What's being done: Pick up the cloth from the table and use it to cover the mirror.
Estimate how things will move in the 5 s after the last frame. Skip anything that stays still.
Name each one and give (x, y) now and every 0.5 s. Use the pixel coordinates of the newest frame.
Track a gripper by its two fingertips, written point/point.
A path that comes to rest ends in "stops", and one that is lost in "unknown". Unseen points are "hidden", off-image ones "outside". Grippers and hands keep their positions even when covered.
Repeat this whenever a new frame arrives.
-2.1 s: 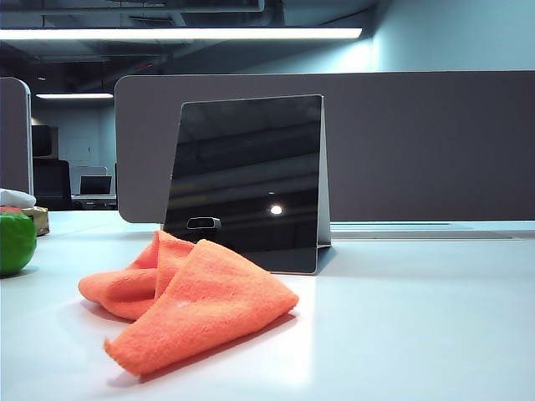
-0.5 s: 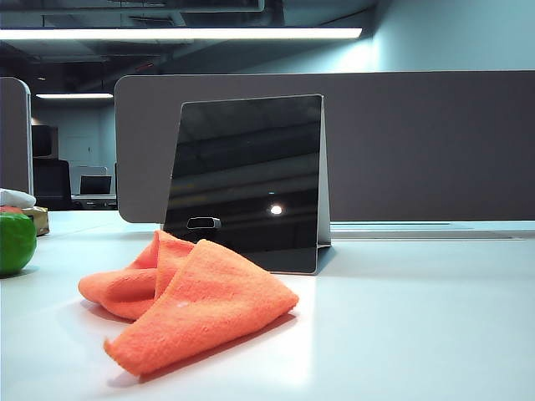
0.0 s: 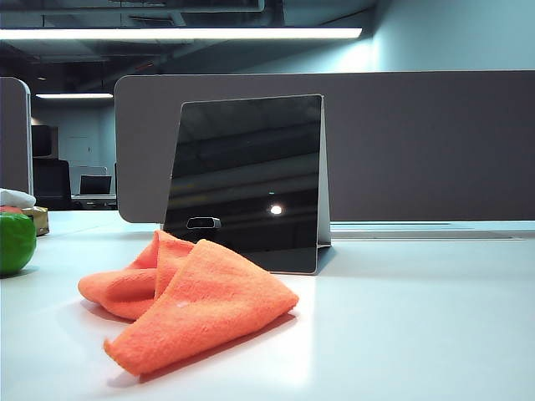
robot's left gripper: outside outside outside outside (28, 74)/(28, 74) (114, 174)/(116, 173) (109, 177)/(120, 172) stops
robot's right gripper: outside outside outside outside (476, 20)/(477, 22) (193, 203)/(225, 208) (200, 195)/(238, 204) (46, 328)/(161, 312) (38, 371)/(146, 344) (61, 359)/(160, 332) (87, 369)/(154, 347)

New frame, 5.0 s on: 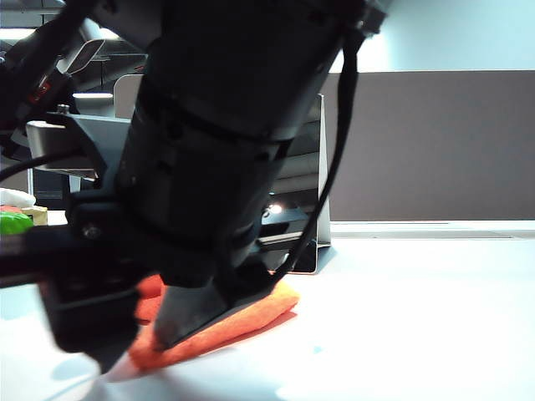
orange cloth: (192, 299) (199, 295) (220, 274) (247, 253) (260, 260) (261, 265) (275, 267) (309, 267) (308, 268) (271, 207) (210, 94)
robot's left gripper: (109, 177)/(120, 172) (108, 180)/(119, 174) (106, 183)/(117, 177) (95, 202)/(116, 196) (128, 199)/(145, 194) (133, 247)/(150, 241) (151, 281)/(166, 271) (195, 223)/(218, 209) (164, 242)/(186, 233) (167, 252)/(204, 236) outside
robot's right gripper: (87, 369)/(153, 347) (157, 351)/(163, 349) (255, 252)/(259, 251) (359, 159)/(363, 158) (385, 170)/(389, 169) (379, 178)/(383, 177) (379, 178)/(383, 178) (387, 183)/(391, 182) (384, 180)/(388, 179) (349, 203)/(352, 203) outside

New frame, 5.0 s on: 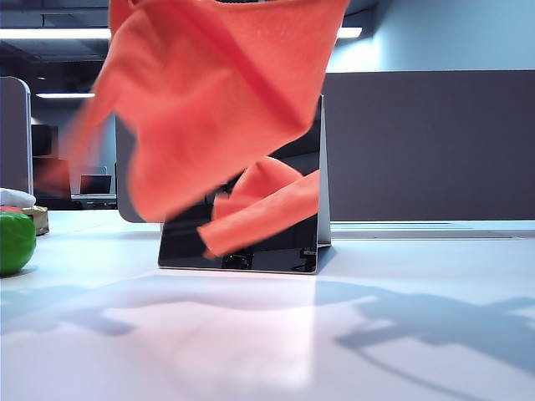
orange cloth: (209, 92) (215, 91) (217, 97) (218, 141) (209, 153) (213, 157) (220, 160) (237, 159) (238, 164) (242, 172) (249, 176)
robot's left gripper: outside outside outside (122, 30)/(123, 29) (121, 59)/(122, 59) (136, 67)/(136, 66) (138, 56)/(138, 56) (156, 76)/(157, 75) (163, 82)/(164, 82) (170, 96)/(170, 96) (156, 109)/(168, 102)
robot's right gripper: outside outside outside (369, 2)/(372, 1) (354, 29)/(357, 28) (347, 33)/(350, 32) (352, 42)/(355, 41) (366, 43)/(368, 41) (367, 60)/(369, 59) (369, 72)/(372, 71) (369, 91)/(388, 81)

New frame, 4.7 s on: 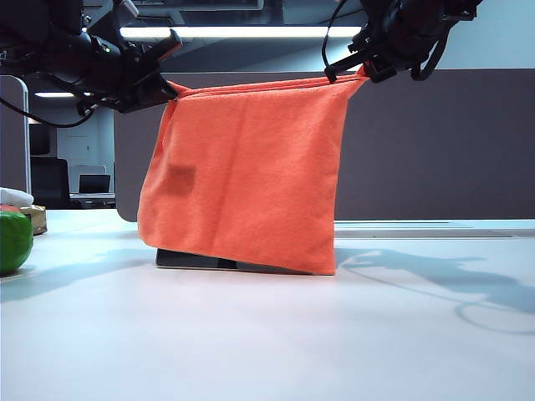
robot's left gripper: (170, 98)/(172, 97) (152, 112)/(167, 104) (152, 112)/(167, 104) (91, 68)/(107, 62) (79, 86)/(87, 84) (43, 33)/(44, 33) outside outside outside outside outside
robot's right gripper: (371, 73)/(374, 72) (367, 96)/(392, 83) (367, 144)/(407, 116) (381, 166)/(436, 137) (393, 118)/(456, 91) outside outside outside outside outside outside

